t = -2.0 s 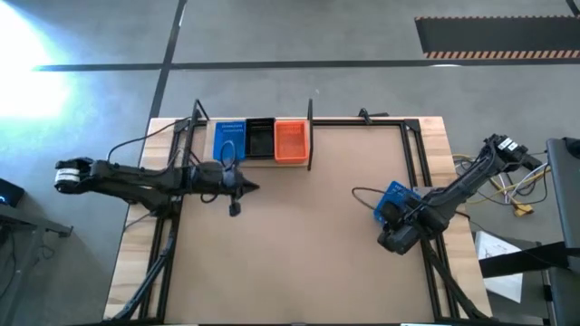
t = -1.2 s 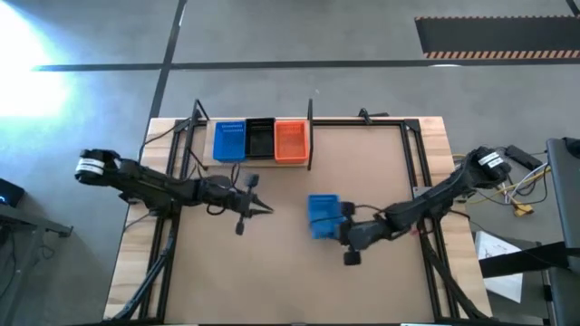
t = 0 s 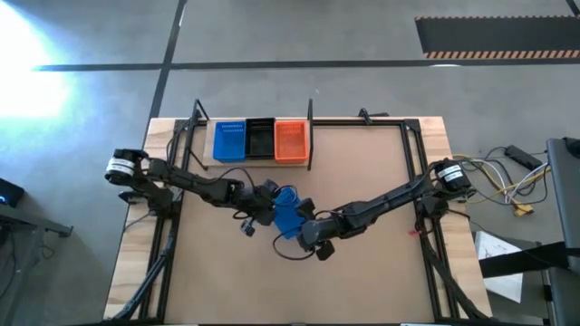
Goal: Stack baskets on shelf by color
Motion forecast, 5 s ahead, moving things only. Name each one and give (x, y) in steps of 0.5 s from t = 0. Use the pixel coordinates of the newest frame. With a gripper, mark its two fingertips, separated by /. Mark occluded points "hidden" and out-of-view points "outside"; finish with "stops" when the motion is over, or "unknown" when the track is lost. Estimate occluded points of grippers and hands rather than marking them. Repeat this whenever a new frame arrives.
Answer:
blue plastic basket: (288, 213) (285, 208) (250, 151) (240, 146) (229, 140) (222, 136) (227, 139) stops
robot's left gripper: (280, 214)/(279, 216) (274, 219)/(274, 219) (252, 174)/(252, 174) (237, 141)/(237, 141) (240, 137)/(240, 137) (233, 140)/(233, 140) (236, 134)/(241, 136) (248, 132)/(254, 138) (286, 182)/(288, 191) (270, 177)/(273, 185) (251, 160)/(254, 167)
robot's right gripper: (296, 230)/(296, 229) (296, 228)/(295, 222) (325, 216)/(326, 214) (327, 215)/(327, 213) (339, 207)/(340, 206) (340, 207)/(341, 205) (340, 207)/(341, 205) (340, 207)/(341, 205) (344, 209)/(345, 207) (335, 193)/(335, 193) (358, 181)/(358, 181)

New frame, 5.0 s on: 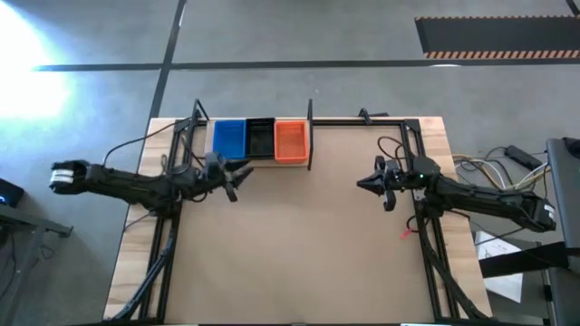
robot's left gripper: (251, 160)/(254, 167) (228, 155)/(228, 156) (225, 162)/(225, 162) (226, 169)/(226, 169) (227, 171)/(227, 171) (229, 176)/(229, 176) (230, 176)/(230, 176) (229, 185)/(229, 185) stops
robot's right gripper: (358, 181)/(358, 181) (358, 191)/(358, 191) (357, 186)/(357, 186) (360, 184)/(360, 184) (367, 197)/(367, 197) (368, 191)/(368, 191) stops

